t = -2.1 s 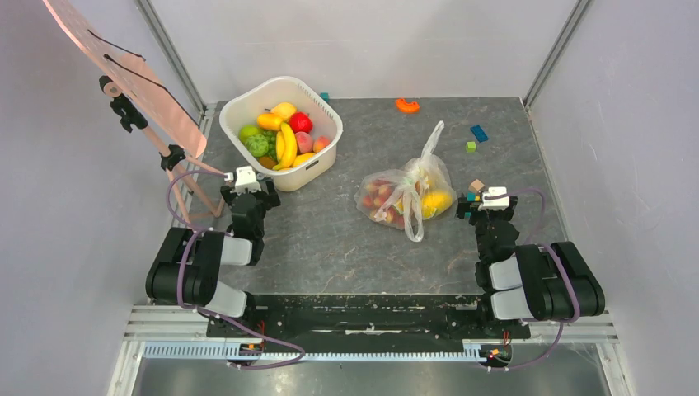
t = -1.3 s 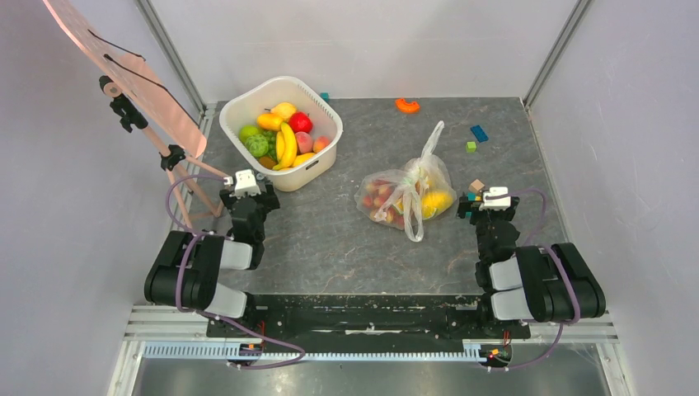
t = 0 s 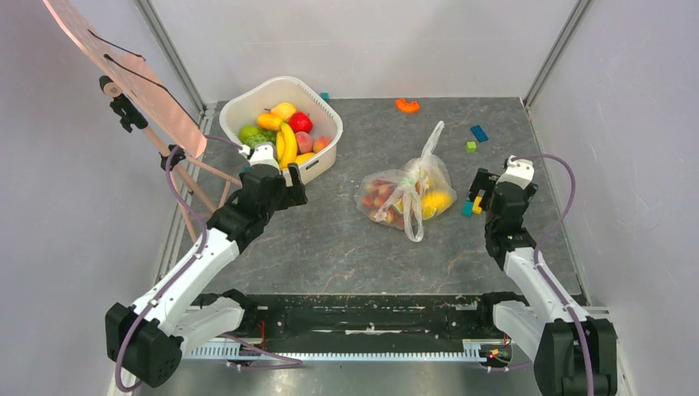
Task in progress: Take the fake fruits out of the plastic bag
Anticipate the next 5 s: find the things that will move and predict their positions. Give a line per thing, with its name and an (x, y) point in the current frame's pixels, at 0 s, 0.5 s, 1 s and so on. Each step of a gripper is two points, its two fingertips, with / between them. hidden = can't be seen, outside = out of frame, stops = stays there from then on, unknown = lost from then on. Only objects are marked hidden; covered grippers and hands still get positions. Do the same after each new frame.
clear plastic bag: (406, 194) (406, 194) (406, 194) (406, 194) (406, 194) (401, 199) (396, 205) (393, 210) stops
yellow fake mango: (435, 202) (435, 202) (435, 202) (435, 202) (435, 202) (430, 209) (424, 216) (421, 222) (421, 224) stops
bunch of red fake fruit: (381, 201) (381, 201) (381, 201) (381, 201) (381, 201) (377, 208) (372, 214) (369, 218) stops
robot's left gripper: (271, 192)/(302, 186) (269, 196)/(299, 191) (289, 200)/(316, 196) (330, 181)/(354, 178) (357, 171)/(380, 165) (366, 174)/(389, 167) (381, 184)/(404, 181) (385, 191)/(402, 191) (379, 196)/(397, 195) (381, 199)/(396, 197) (389, 196)/(389, 196)
robot's right gripper: (479, 183)/(511, 192) (474, 182)/(507, 191) (452, 189)/(483, 190) (432, 181)/(456, 181) (421, 170)/(442, 170) (426, 175)/(427, 175) (416, 189)/(416, 189) (415, 197)/(415, 197) (415, 198)/(415, 198) stops

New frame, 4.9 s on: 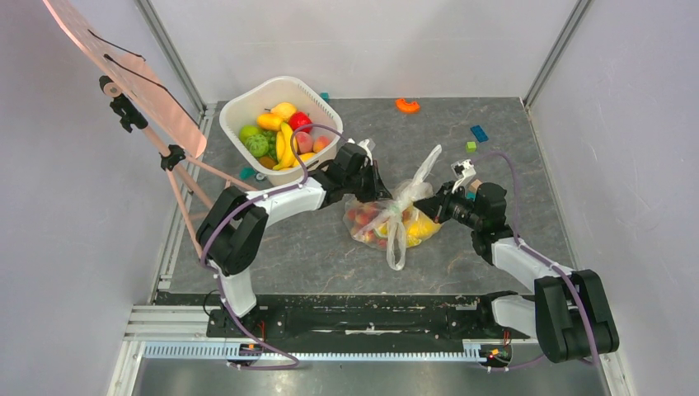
clear plastic bag: (393, 214) (399, 214) (401, 217) (393, 210) (384, 222) (380, 223) (382, 222) (391, 217) stops
bunch of red fake fruit: (368, 221) (371, 217) (374, 218) (372, 222) (363, 238) (359, 243) (360, 240) (369, 238) stops
robot's left gripper: (390, 196)/(390, 196) (361, 182)/(361, 182) (346, 182)/(365, 180) (350, 190)/(367, 212) (362, 191)/(368, 223) (373, 204)/(373, 231) (373, 222)/(373, 222) (373, 215)/(373, 215) (355, 221)/(355, 221) stops
robot's right gripper: (414, 203)/(414, 203) (429, 201)/(429, 201) (422, 205)/(422, 205) (409, 191)/(409, 191) (400, 203)/(400, 203) (397, 204)/(397, 204) (400, 200)/(400, 200) (421, 186)/(421, 186) (434, 199)/(434, 199) (425, 190)/(448, 179) (416, 208)/(430, 180)

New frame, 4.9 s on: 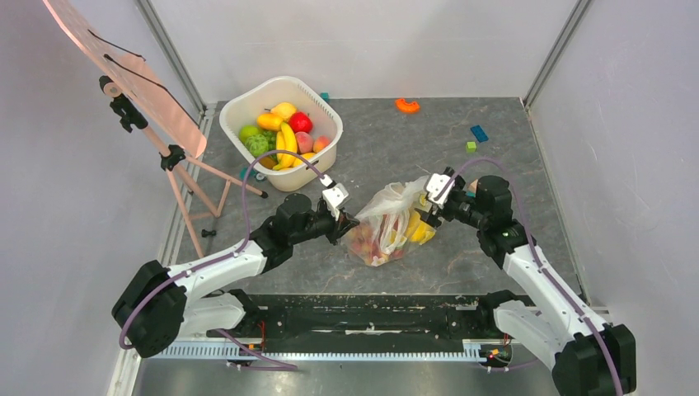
clear plastic bag: (393, 221) (393, 221) (393, 213) (391, 204) (395, 206) (394, 211) (393, 212) (394, 213) (391, 215) stops
yellow fake mango: (419, 228) (420, 225) (418, 218) (411, 209) (413, 216) (416, 220) (416, 220) (416, 220) (415, 225) stops
bunch of red fake fruit: (372, 241) (372, 239) (371, 234) (368, 224) (375, 229) (376, 237) stops
robot's left gripper: (359, 221)/(359, 221) (358, 220)/(358, 220) (358, 213)/(358, 213) (346, 201)/(346, 201) (350, 206)/(364, 224) (380, 199)/(391, 227) (386, 187)/(395, 212) (395, 199)/(395, 199) (359, 193)/(359, 193) (363, 203)/(363, 203) (365, 202)/(365, 202)
robot's right gripper: (415, 208)/(430, 179) (421, 194)/(429, 172) (423, 174)/(423, 174) (444, 172)/(444, 172) (435, 184)/(435, 184) (430, 189)/(430, 189) (430, 192)/(430, 192) (431, 192)/(431, 192) (443, 193)/(443, 193) (426, 196)/(446, 184) (419, 211)/(433, 187)

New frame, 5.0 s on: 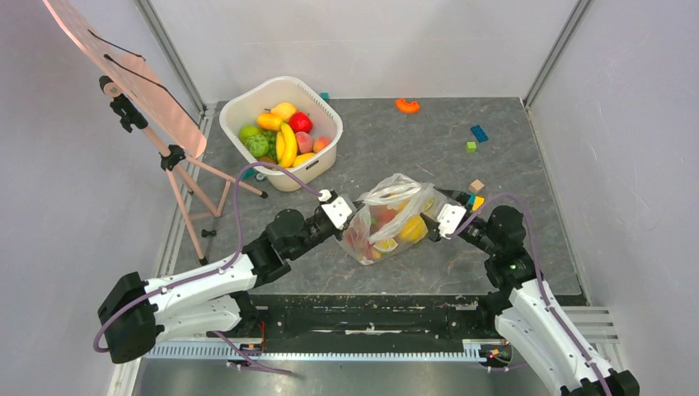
robot's left gripper: (364, 202)/(364, 202) (365, 201)/(365, 201) (355, 195)/(355, 195) (347, 193)/(362, 208) (365, 185)/(384, 214) (373, 178)/(384, 192) (376, 203)/(376, 203) (372, 202)/(372, 202) (369, 200)/(369, 200) (369, 202)/(369, 202) (368, 206)/(368, 206)
robot's right gripper: (419, 212)/(432, 188) (409, 209)/(417, 187) (427, 174)/(427, 174) (441, 181)/(441, 181) (438, 183)/(438, 183) (439, 185)/(439, 185) (449, 188)/(463, 189) (454, 183)/(484, 182) (441, 180)/(451, 177) (409, 205)/(415, 201) (386, 201)/(387, 201)

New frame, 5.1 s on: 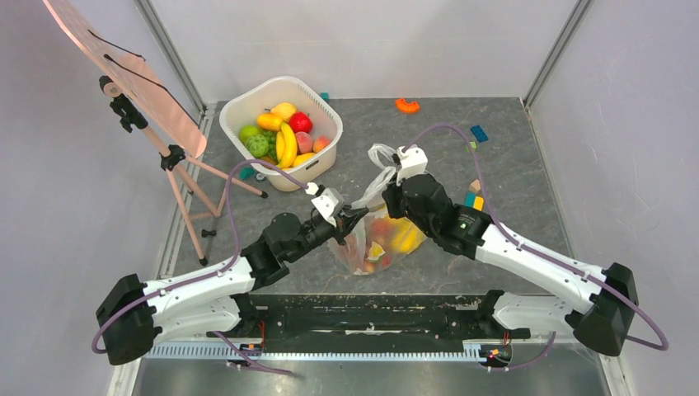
clear plastic bag: (378, 220) (376, 221) (377, 230) (380, 238) (380, 239) (379, 238) (379, 238) (380, 240) (382, 243) (386, 248) (389, 251)
yellow fake mango: (406, 237) (406, 239) (405, 243) (403, 250) stops
bunch of red fake fruit: (374, 244) (374, 246) (374, 250) (374, 255) (372, 257) (370, 257) (370, 257) (370, 258) (369, 260) (369, 264) (368, 268)
robot's left gripper: (368, 208)/(368, 208) (367, 211)/(367, 211) (359, 211)/(360, 212) (341, 221)/(347, 224) (323, 205)/(351, 217) (300, 207)/(333, 214) (316, 207)/(344, 218) (385, 234)/(385, 234) (400, 240)/(400, 240) (396, 248)/(396, 248) (390, 258)/(390, 258)
robot's right gripper: (385, 192)/(387, 191) (383, 196)/(385, 196) (393, 211)/(396, 210) (409, 226)/(413, 225) (405, 229)/(409, 228) (404, 229)/(408, 228) (403, 229)/(406, 229) (406, 237)/(408, 237) (410, 244)/(412, 243) (415, 261)/(417, 261) (419, 266)/(423, 266)

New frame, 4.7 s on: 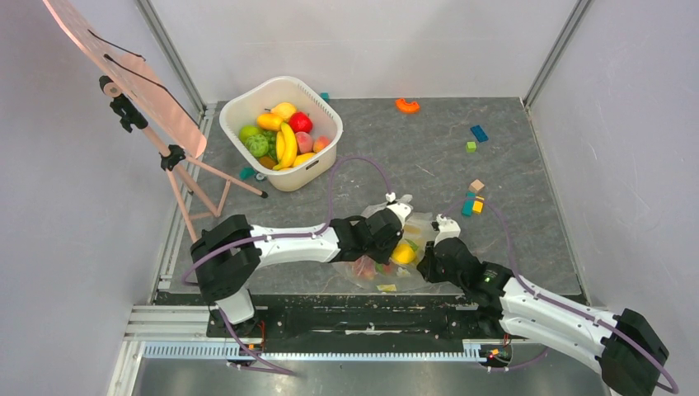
yellow fake mango: (403, 253) (402, 254) (401, 256) (401, 256) (402, 255) (403, 253) (401, 251) (401, 248) (401, 253) (400, 262) (408, 226)
bunch of red fake fruit: (369, 266) (367, 271) (366, 274) (365, 275) (365, 276) (364, 276) (363, 277) (362, 276) (360, 275) stops
robot's left gripper: (391, 253)/(391, 253) (389, 261)/(389, 261) (391, 262)/(391, 262) (391, 264)/(391, 264) (393, 265)/(393, 265) (394, 266)/(394, 266) (394, 267)/(394, 267) (393, 269)/(393, 269) (387, 270)/(387, 270) (384, 261)/(384, 261) (390, 254)/(390, 254)
robot's right gripper: (418, 266)/(420, 266) (419, 263)/(424, 263) (402, 252)/(414, 253) (399, 253)/(419, 260) (398, 250)/(418, 258) (394, 246)/(415, 256) (391, 239)/(414, 249) (394, 240)/(410, 246) (395, 240)/(410, 243) (395, 275)/(409, 272) (401, 242)/(414, 237)

